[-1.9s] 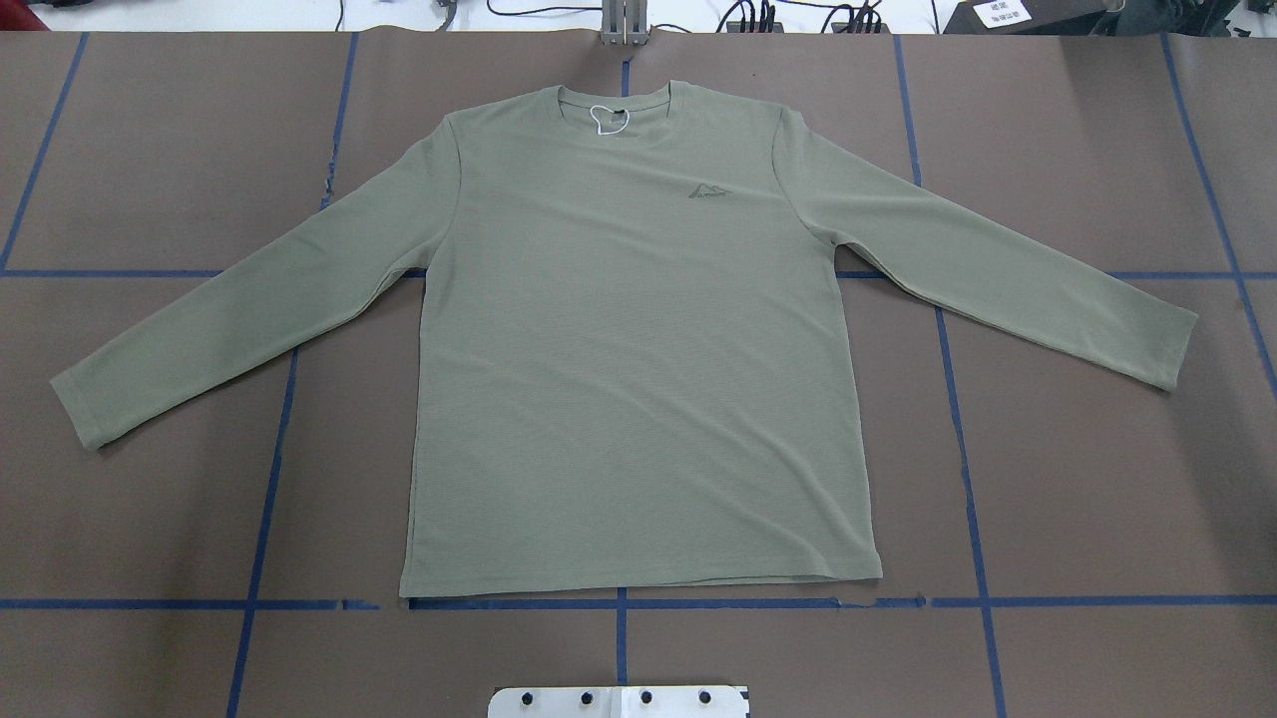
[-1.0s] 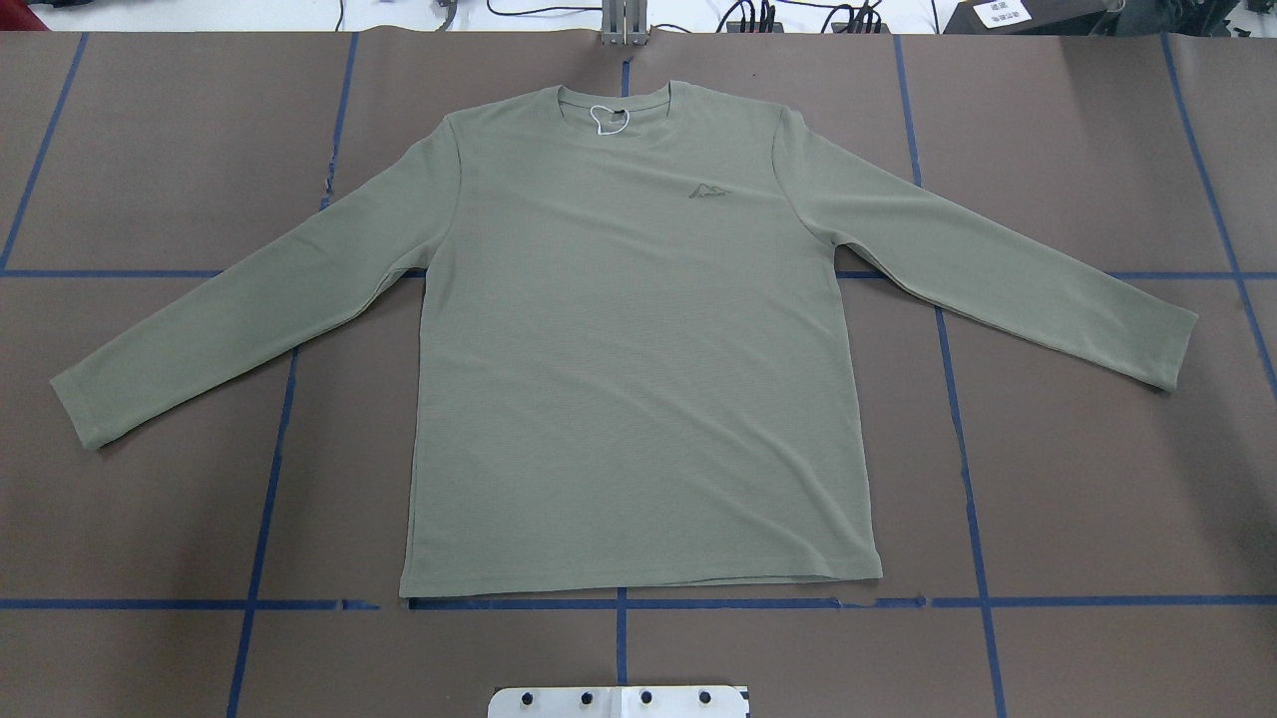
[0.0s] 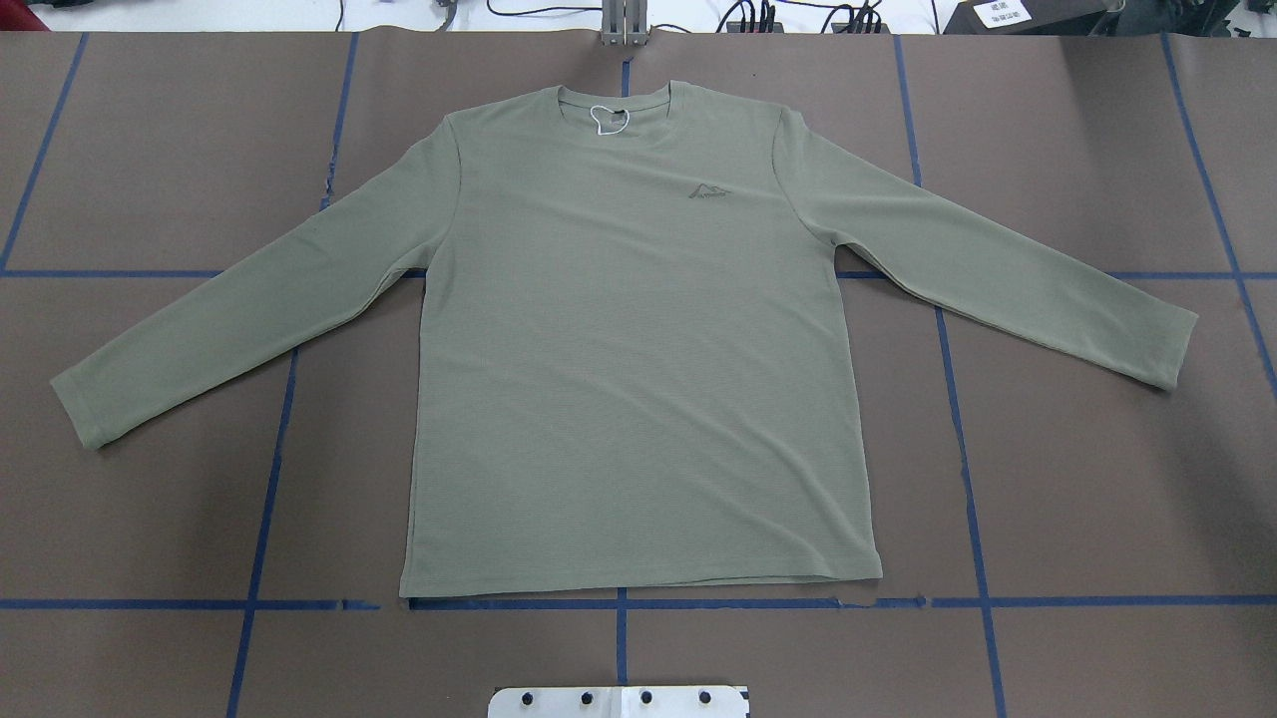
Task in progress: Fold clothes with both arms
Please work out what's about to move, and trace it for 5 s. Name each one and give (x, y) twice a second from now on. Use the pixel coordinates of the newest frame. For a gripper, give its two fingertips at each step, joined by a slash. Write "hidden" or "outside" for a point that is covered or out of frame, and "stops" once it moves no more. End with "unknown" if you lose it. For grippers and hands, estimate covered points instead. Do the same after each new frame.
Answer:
green long-sleeve shirt: (635, 339) (635, 339) (635, 339) (635, 339) (635, 339) (635, 339) (635, 339) (635, 339) (632, 337) (618, 337) (604, 339)
robot's right gripper: outside (1245, 232)/outside (1181, 289)/(1239, 287) (1162, 314)/(1217, 311) (1165, 322)/(1218, 319) (1163, 326)/(1210, 323) (1168, 325)/(1193, 323) (1173, 308)/(1174, 307) (1157, 254)/(1159, 254) (990, 207)/(992, 207) (772, 147)/(773, 147)

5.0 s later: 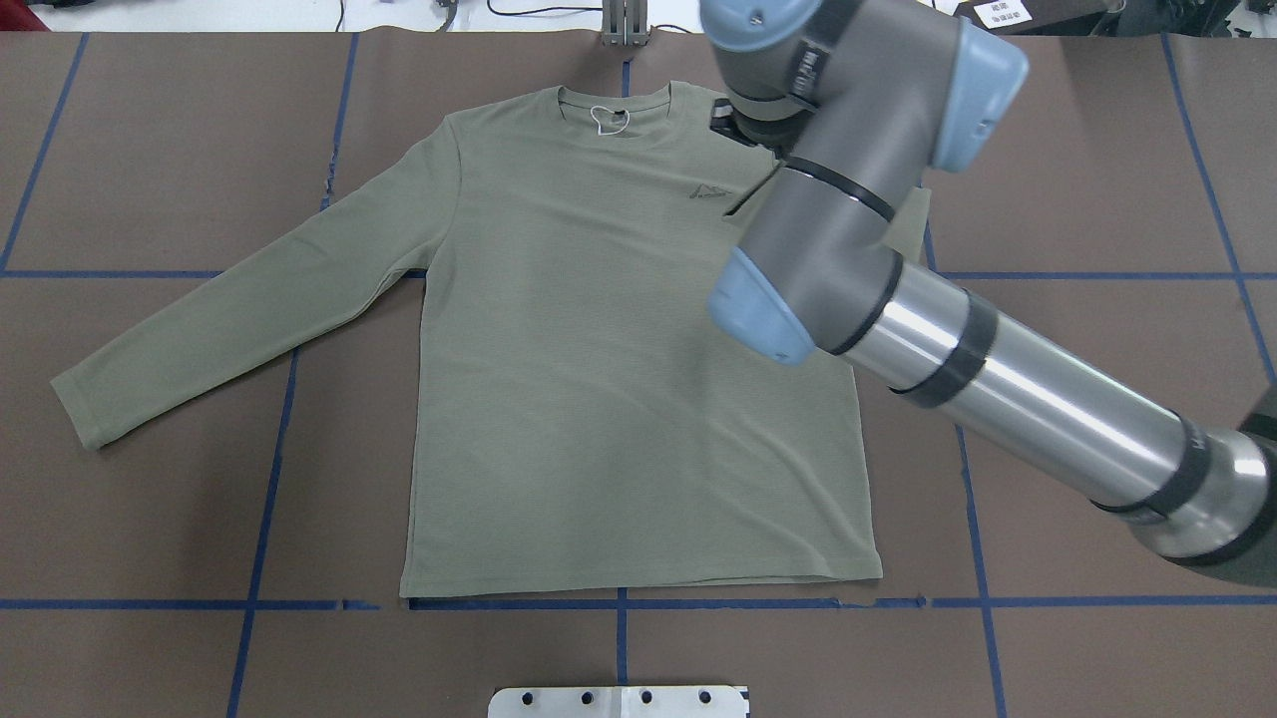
robot's left gripper: outside outside outside outside outside outside outside outside outside/(42, 368) (30, 421)/(85, 414) (50, 430)/(105, 426)
robot's right gripper: (788, 154)/(790, 154) (633, 116)/(635, 116) (540, 148)/(541, 148) (474, 155)/(476, 155) (412, 139)/(451, 140) (413, 116)/(494, 122) (590, 82)/(673, 80) (787, 90)/(871, 83) (823, 96)/(907, 89) stops

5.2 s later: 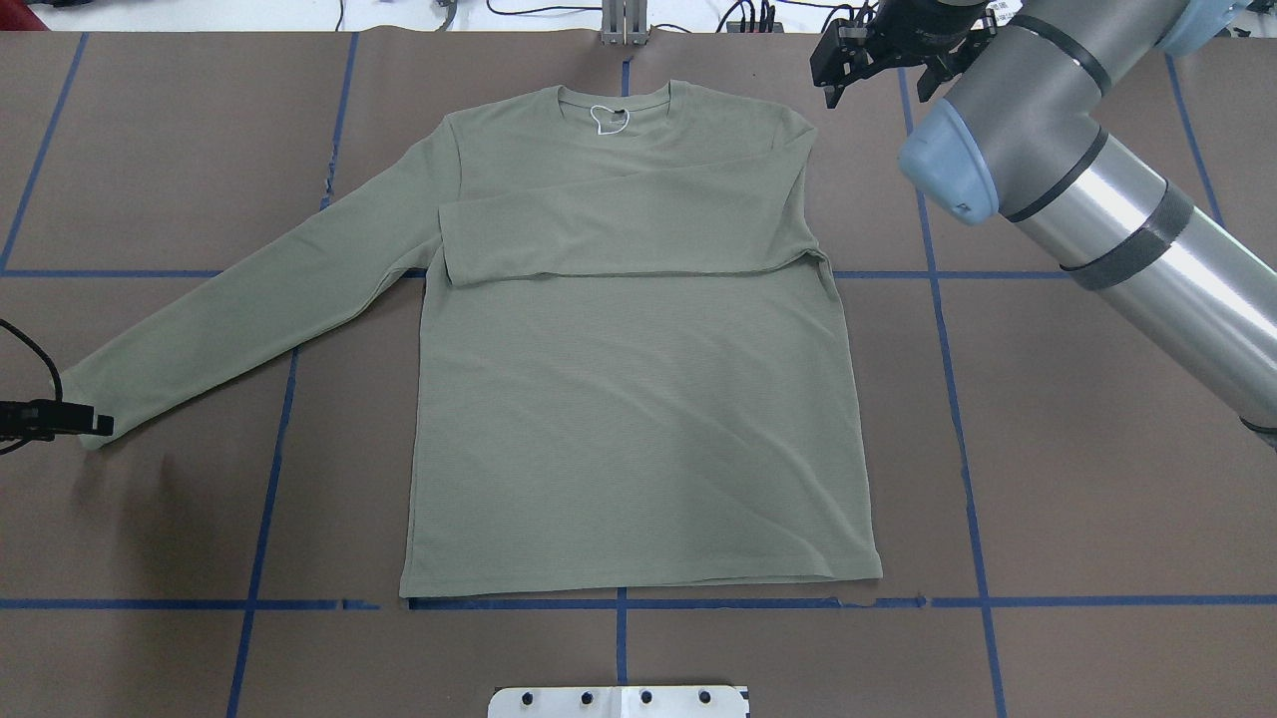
green long-sleeve shirt: (589, 345) (589, 345) (589, 345) (589, 345) (594, 345) (607, 342) (620, 341) (629, 343) stops
robot's left gripper: (57, 430)/(112, 426) (67, 435)/(120, 431) (76, 441)/(125, 439) (101, 442)/(108, 442) (118, 395)/(120, 395) (233, 257)/(235, 257) (401, 118)/(404, 118) (588, 70)/(592, 69) (724, 146)/(727, 146) (745, 194)/(781, 196) (670, 193)/(746, 205)
robot's right gripper: (831, 102)/(916, 95) (835, 105)/(919, 98) (836, 106)/(920, 99) (835, 105)/(919, 98) (835, 104)/(919, 98) (835, 103)/(919, 97) (836, 103)/(920, 96) (861, 88)/(947, 83) (889, 87)/(975, 83) (892, 91)/(978, 86) (878, 102)/(963, 98)

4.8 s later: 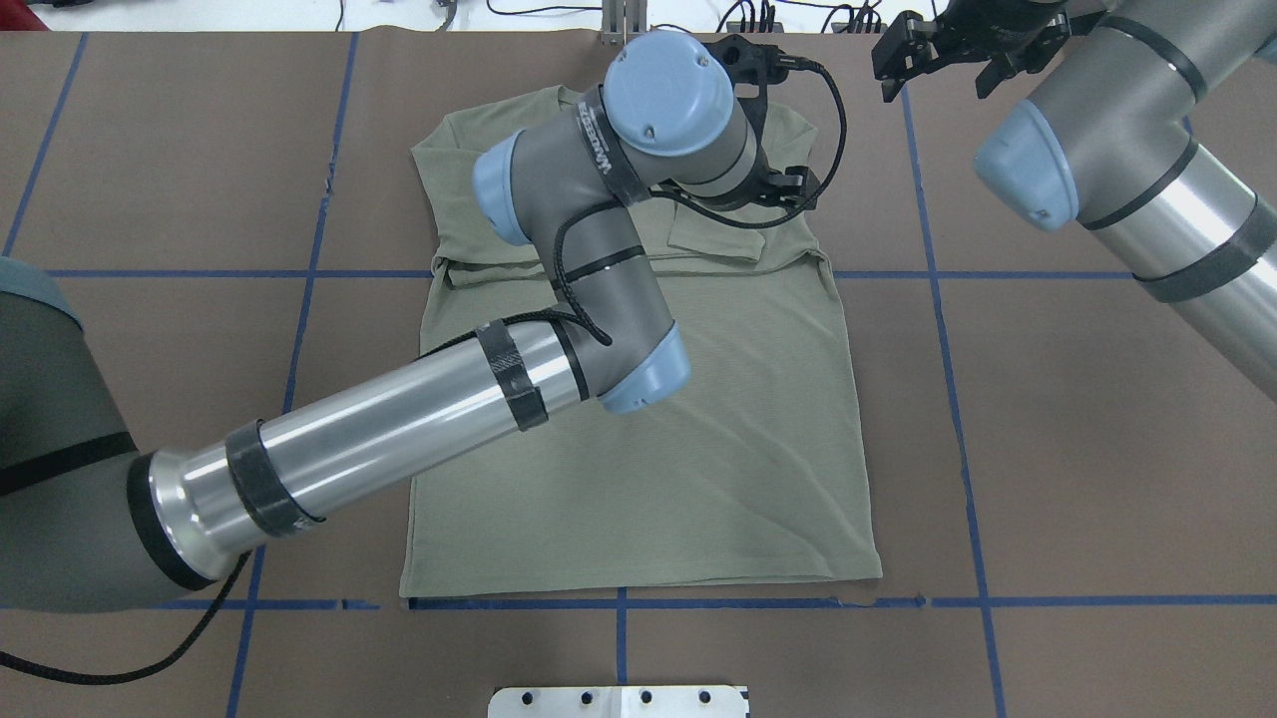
robot's left gripper: (716, 197)/(787, 205) (550, 214)/(623, 231) (404, 273)/(478, 290) (327, 362)/(400, 361) (352, 507)/(421, 495) (366, 557)/(436, 543) (408, 583)/(471, 571) (404, 586)/(466, 575) (403, 586)/(460, 575) (415, 586)/(455, 579) (433, 583)/(439, 582)
robot's right gripper: (887, 95)/(973, 91) (834, 134)/(917, 135) (784, 258)/(868, 265) (796, 373)/(880, 389) (809, 437)/(887, 458) (827, 456)/(903, 475) (828, 461)/(903, 478) stops

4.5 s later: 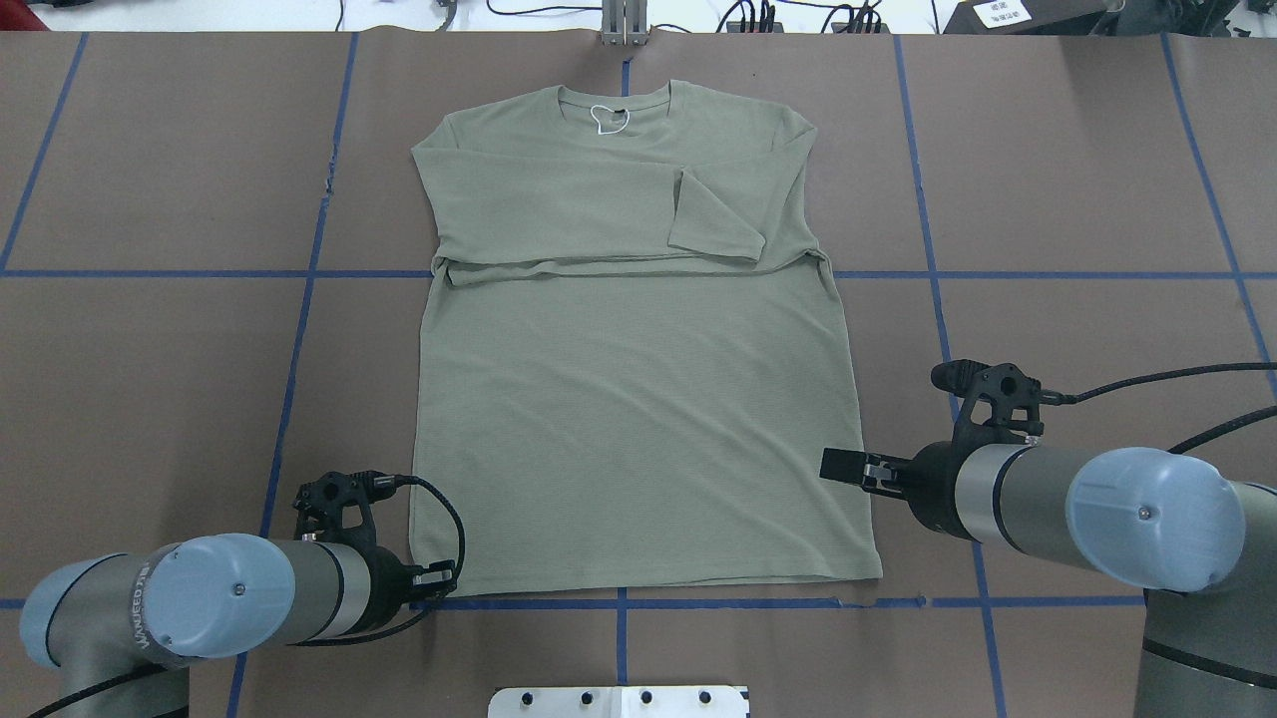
green long-sleeve shirt: (635, 347) (635, 347) (635, 347) (636, 345) (636, 345) (636, 345) (636, 345) (636, 345) (636, 363) (633, 441) (622, 375)
robot's left gripper: (420, 585)/(451, 580) (434, 582)/(439, 582) (447, 570)/(451, 569) (454, 547)/(458, 546) (454, 545)/(459, 544) (454, 545)/(459, 544) (454, 545)/(459, 544) (454, 545)/(458, 544) (418, 586)/(423, 585) (369, 636)/(375, 635) (427, 426)/(432, 426)
robot's right gripper: (825, 465)/(901, 482) (826, 467)/(901, 484) (834, 474)/(906, 501) (828, 502)/(897, 530) (825, 537)/(890, 558) (830, 554)/(891, 572) (832, 557)/(886, 573) (847, 562)/(852, 564) (881, 576)/(886, 577) (938, 583)/(943, 584) (850, 399)/(855, 400)

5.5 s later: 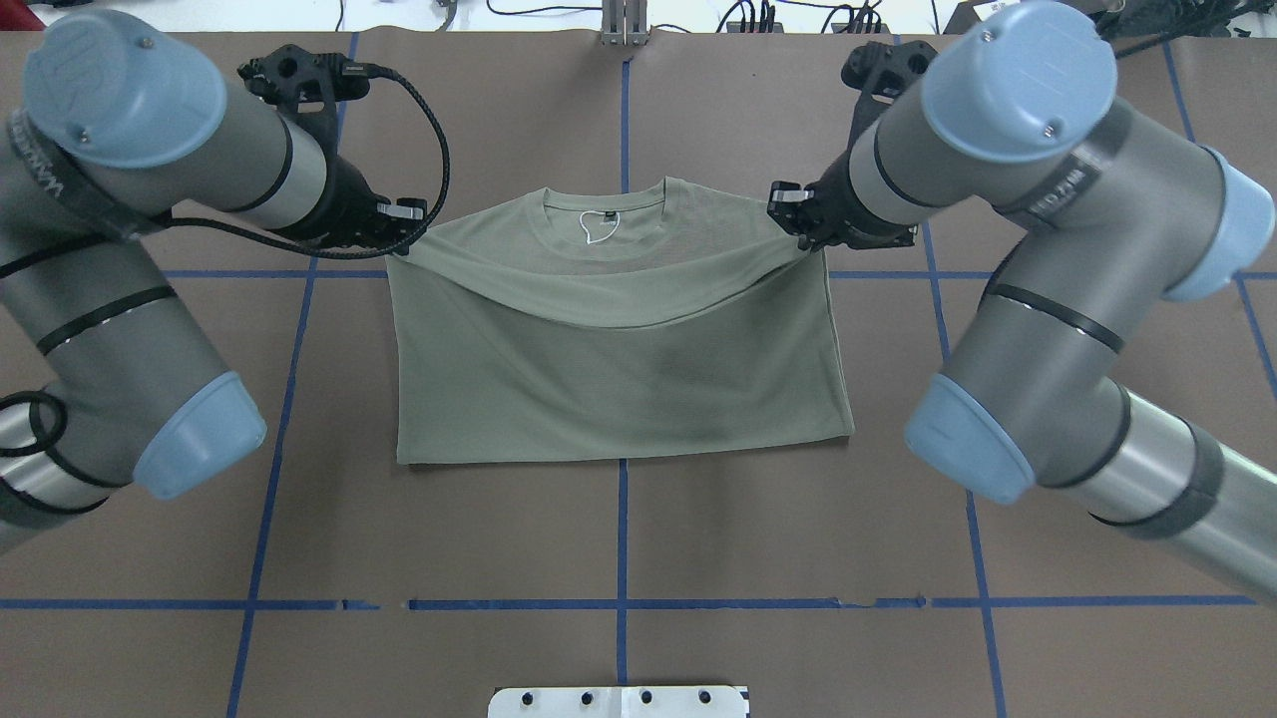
green long-sleeve shirt: (619, 329) (617, 320) (618, 316) (619, 317) (619, 317) (619, 317) (619, 317) (619, 317) (619, 317) (619, 317) (575, 313)
robot's left gripper: (400, 248)/(405, 248) (401, 205)/(405, 205) (418, 223)/(423, 223) (424, 234)/(429, 235) (398, 232)/(449, 240) (368, 330)/(439, 334) (370, 399)/(431, 399) (387, 416)/(442, 416) (412, 420)/(431, 421) (411, 420)/(413, 420) (331, 323)/(333, 323)
robot's right gripper: (805, 243)/(809, 244) (770, 181)/(774, 181) (786, 168)/(790, 169) (785, 168)/(808, 172) (753, 160)/(819, 170) (749, 159)/(820, 169) (749, 161)/(820, 171) stops

